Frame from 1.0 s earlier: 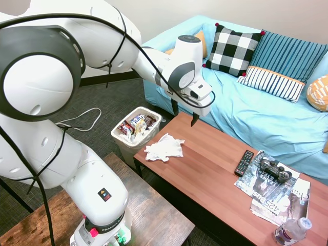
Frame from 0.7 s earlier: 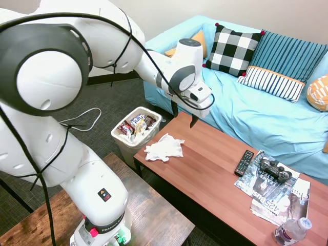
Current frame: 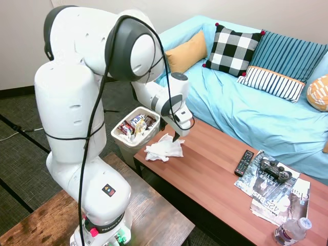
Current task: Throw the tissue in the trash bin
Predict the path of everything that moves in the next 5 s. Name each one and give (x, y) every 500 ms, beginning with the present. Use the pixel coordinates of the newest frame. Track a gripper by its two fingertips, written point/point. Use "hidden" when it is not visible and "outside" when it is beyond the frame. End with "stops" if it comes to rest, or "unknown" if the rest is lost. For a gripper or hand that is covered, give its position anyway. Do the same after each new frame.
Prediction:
crumpled white tissue: (165, 149) (165, 149) (165, 149) (163, 148) (161, 146) (159, 145) (149, 128) (133, 119) (133, 121) (134, 121) (136, 121)
gripper: (175, 139)/(165, 129) (170, 150)/(162, 140) (171, 152)/(162, 142) (170, 152)/(164, 144) (166, 149)/(163, 146) (164, 145)/(164, 145) (152, 120)/(152, 120) (137, 111)/(137, 111) (136, 115)/(136, 115) (139, 117)/(138, 117) (142, 115)/(137, 112)

